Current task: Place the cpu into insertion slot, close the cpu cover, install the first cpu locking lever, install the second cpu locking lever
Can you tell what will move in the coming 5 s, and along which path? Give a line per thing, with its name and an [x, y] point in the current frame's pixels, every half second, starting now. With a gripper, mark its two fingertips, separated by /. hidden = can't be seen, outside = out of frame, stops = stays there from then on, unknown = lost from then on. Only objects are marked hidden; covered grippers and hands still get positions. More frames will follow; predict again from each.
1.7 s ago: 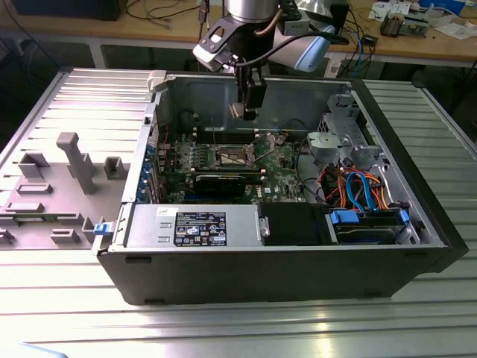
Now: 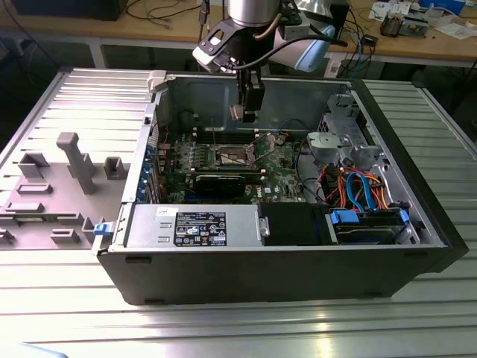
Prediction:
silver CPU chip: [243, 113] [243, 114] [243, 116] [243, 118] [242, 122] [241, 127] [240, 130] [239, 133] stops
gripper: [248, 121]/[244, 107] [248, 122]/[244, 108] [247, 123]/[244, 109] [246, 127]/[244, 113] [245, 133]/[244, 119] [243, 135]/[242, 120] [243, 137]/[242, 123] [241, 141]/[240, 127] stops

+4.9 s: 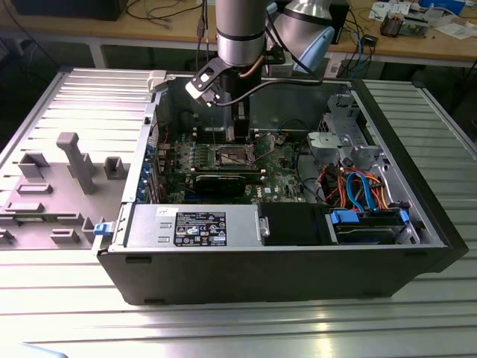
silver CPU chip: [238, 134] [236, 135] [234, 136] [233, 137] [233, 139] [233, 142] [233, 146] [233, 148] stops
gripper: [240, 142]/[239, 128] [239, 142]/[238, 128] [236, 143]/[235, 129] [235, 146]/[234, 132] [235, 148]/[234, 134] [235, 151]/[234, 137] [235, 153]/[234, 139] [235, 157]/[234, 142] stops

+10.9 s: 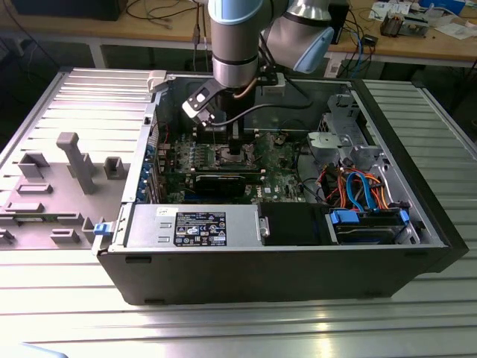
gripper: [235, 154]/[234, 146] [235, 149]/[235, 147] [235, 148]/[235, 148] [235, 148]/[235, 148] [235, 148]/[235, 148] [234, 148]/[234, 148] [234, 148]/[234, 148] [234, 148]/[234, 148] [234, 146]/[234, 146] stops

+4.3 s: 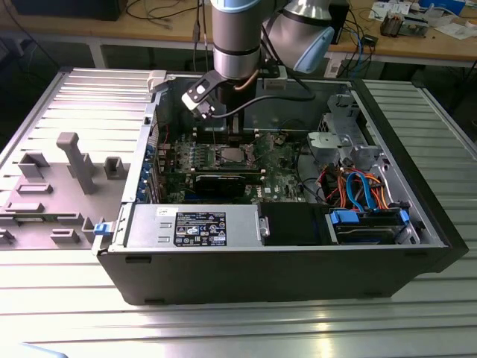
gripper: [234, 145]/[234, 145] [234, 143]/[234, 143] [234, 141]/[234, 141] [234, 140]/[234, 140] [235, 139]/[235, 138] [235, 137]/[235, 136] [235, 135]/[235, 135] stops

